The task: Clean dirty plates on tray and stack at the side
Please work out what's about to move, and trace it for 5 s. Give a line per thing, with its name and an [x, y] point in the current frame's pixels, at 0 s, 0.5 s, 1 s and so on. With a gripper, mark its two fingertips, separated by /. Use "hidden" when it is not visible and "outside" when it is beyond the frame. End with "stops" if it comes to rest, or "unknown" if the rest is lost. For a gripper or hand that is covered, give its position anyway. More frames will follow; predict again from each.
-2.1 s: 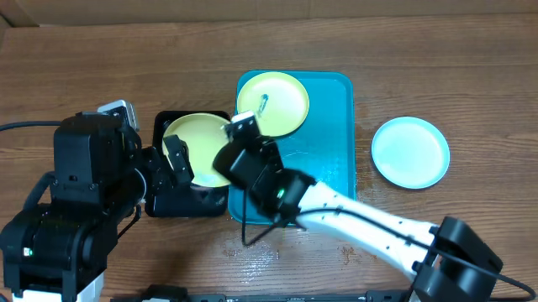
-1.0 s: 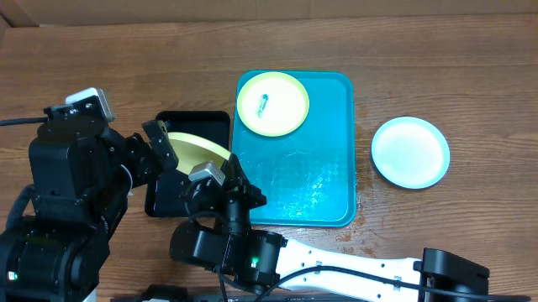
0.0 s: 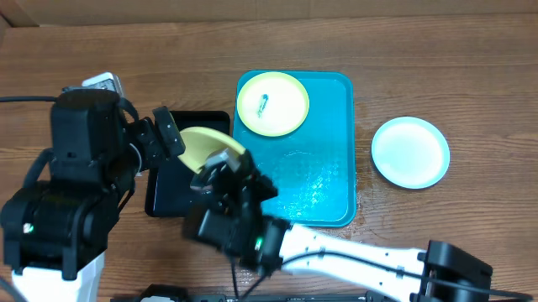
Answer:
yellow plate: [211, 152] [307, 90] [409, 120] [410, 155] stops
yellow plate: [272, 104] [272, 104] [272, 104] [272, 104] [272, 104] [272, 104] [282, 106] [288, 146] [291, 153] [293, 163] [294, 169]
robot's left gripper: [116, 139]/[170, 119] [101, 148]/[158, 126] [102, 148]/[158, 127] [102, 149]/[158, 127] [102, 154]/[159, 132] [103, 155]/[160, 133] [104, 157]/[160, 135] [104, 158]/[160, 136] [107, 167]/[164, 148] [135, 167]/[185, 155] [179, 176]/[205, 168]
robot's right gripper: [253, 152]/[253, 152] [322, 102]/[322, 102] [451, 167]/[451, 167] [420, 132]/[433, 144] [324, 75]/[345, 73] [300, 94]/[320, 91] [311, 115]/[317, 114] [325, 143]/[325, 143] [329, 150]/[329, 150] [329, 166]/[338, 166] [339, 169]/[351, 168]

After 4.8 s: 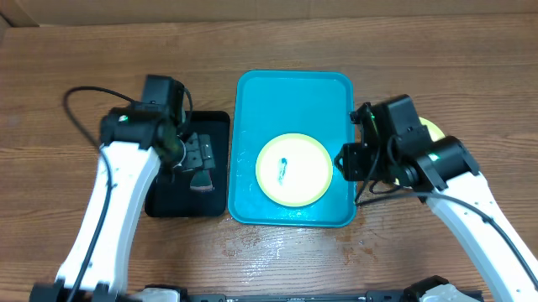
green sponge: [200, 171] [198, 167] [196, 162] [197, 162] [199, 152] [234, 128] [278, 146] [276, 166] [267, 172] [270, 178] [266, 179]
robot's left gripper: [163, 170]/[204, 160] [195, 179]/[204, 176] [195, 161]/[195, 161] [198, 173]/[199, 173] [201, 174]/[201, 174] [227, 122]/[228, 122] [285, 156]/[285, 156] [280, 179]/[280, 179] [263, 170]/[263, 170] [300, 198]/[301, 198] [260, 186]/[260, 186]
robot's right gripper: [336, 162]/[348, 161] [339, 169]/[350, 168] [341, 168]/[353, 167] [340, 166]/[355, 168] [329, 171]/[342, 172] [324, 175]/[329, 175] [325, 177]/[325, 177] stops

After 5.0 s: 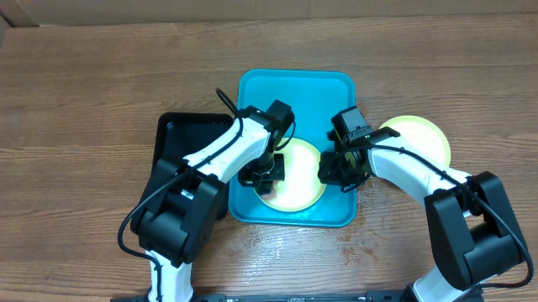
yellow plate: [288, 174] [291, 166] [292, 162] [289, 169] [289, 178] [289, 178] [290, 175] [258, 156] [214, 143] [191, 144] [190, 143]
green sponge: [266, 179] [267, 160] [267, 148] [255, 139] [224, 135] [205, 159] [207, 172] [206, 171] hidden hidden hidden
robot's left gripper: [260, 186]/[260, 186] [251, 161]/[251, 161] [270, 147]/[270, 147] [247, 153]/[247, 153] [212, 128]/[212, 128] [201, 169]/[205, 168] [175, 146]/[200, 137] [118, 158]/[167, 136] [119, 164]/[167, 142] [121, 167]/[169, 145] [86, 175]/[141, 150]
robot's right gripper: [325, 179]/[325, 179] [321, 180]/[321, 180] [327, 179]/[327, 179] [322, 179]/[322, 179] [326, 181]/[326, 181] [326, 181]/[326, 181] [326, 175]/[326, 175] [306, 141]/[306, 141] [246, 129]/[246, 129] [233, 135]/[234, 135] [235, 133]/[235, 133]

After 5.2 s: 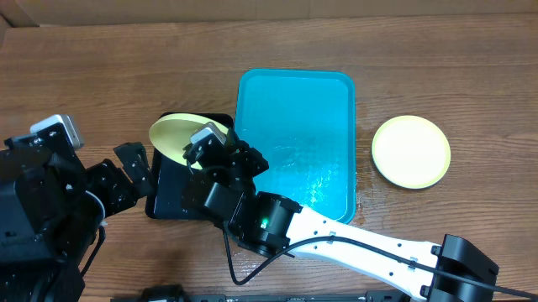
yellow plate: [190, 142] [192, 138] [234, 100] [384, 95] [414, 152] stops
robot's right gripper: [234, 133]/[235, 133] [236, 131]/[236, 131] [265, 109]/[265, 109] [434, 129]/[434, 129] [440, 168]/[450, 179] [399, 132]/[430, 141] [390, 164]/[428, 151] [360, 190]/[399, 158] [354, 199]/[392, 171] stops

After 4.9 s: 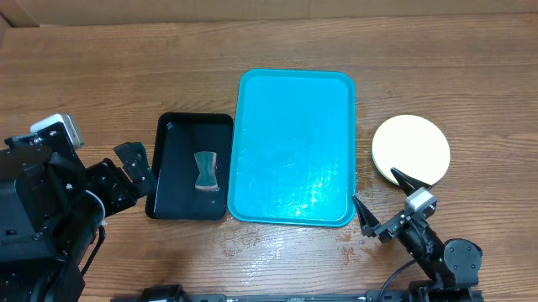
robot's left gripper: [88, 173]/[142, 147] [78, 156]/[134, 130] [101, 155]/[157, 150] [137, 170]/[184, 168] [152, 180]/[193, 175] stops

